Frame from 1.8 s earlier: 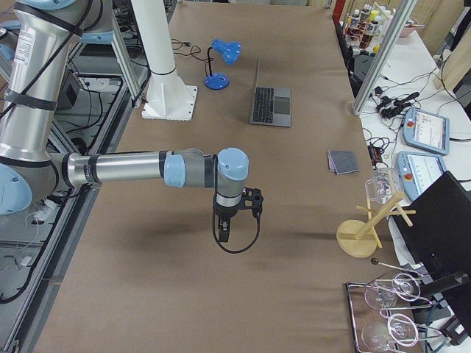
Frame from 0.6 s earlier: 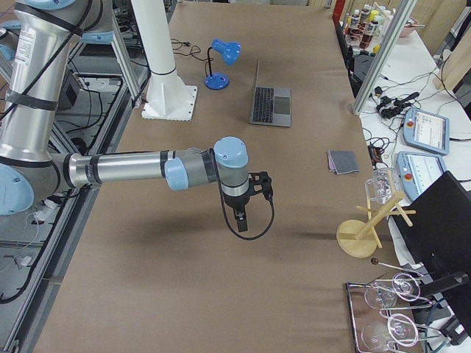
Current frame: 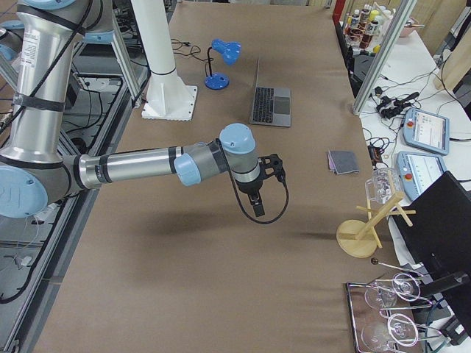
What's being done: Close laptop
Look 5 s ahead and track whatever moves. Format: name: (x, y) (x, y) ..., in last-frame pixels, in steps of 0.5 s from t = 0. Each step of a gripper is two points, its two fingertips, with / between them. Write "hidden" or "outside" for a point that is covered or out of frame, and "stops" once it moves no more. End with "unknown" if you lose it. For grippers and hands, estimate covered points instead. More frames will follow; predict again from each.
robot's left gripper: outside outside (276, 17)/(271, 17) (263, 34)/(258, 33) (254, 41)/(253, 41) (248, 45)/(248, 45) (246, 51)/(246, 51) (250, 57)/(250, 57) (252, 59)/(252, 59) (253, 60)/(253, 60) (256, 62)/(256, 62)
robot's right gripper: (253, 191)/(260, 213) (252, 167)/(257, 189) (249, 138)/(251, 160) (239, 123)/(237, 141) (226, 113)/(225, 122) (225, 105)/(225, 105) (228, 89)/(228, 89) (230, 86)/(230, 86) (243, 89)/(243, 89) (252, 91)/(252, 91) (256, 93)/(256, 93)

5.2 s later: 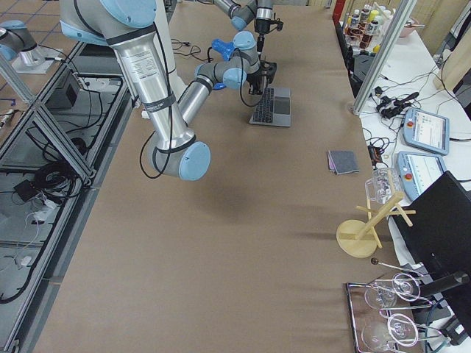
robot's left gripper: (257, 63)/(257, 63) (262, 67)/(262, 67) (269, 72)/(269, 72) (277, 77)/(277, 77) (283, 80)/(283, 80) (285, 82)/(285, 82) (286, 86)/(286, 86) (285, 88)/(285, 88) (286, 78)/(286, 78) (286, 47)/(285, 50) (289, 8)/(284, 15)
robot's right gripper: (259, 94)/(259, 94) (266, 97)/(266, 97) (273, 101)/(273, 101) (278, 103)/(278, 103) (282, 108)/(282, 108) (285, 112)/(285, 112) (287, 118)/(287, 118) (287, 118)/(287, 118) (292, 113)/(292, 114) (292, 127)/(292, 130) (279, 153)/(281, 170)

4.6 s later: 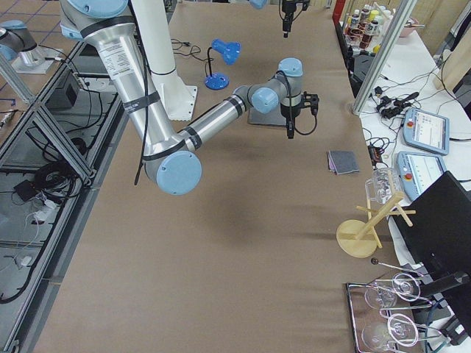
robot's left gripper: (287, 36)/(285, 41) (288, 1)/(282, 8) outside outside stops
robot's right gripper: (291, 131)/(291, 138) (273, 166)/(276, 184) (239, 217)/(243, 241) (221, 234)/(221, 260) (229, 231)/(230, 256) (240, 215)/(240, 240) (240, 210)/(239, 235) stops

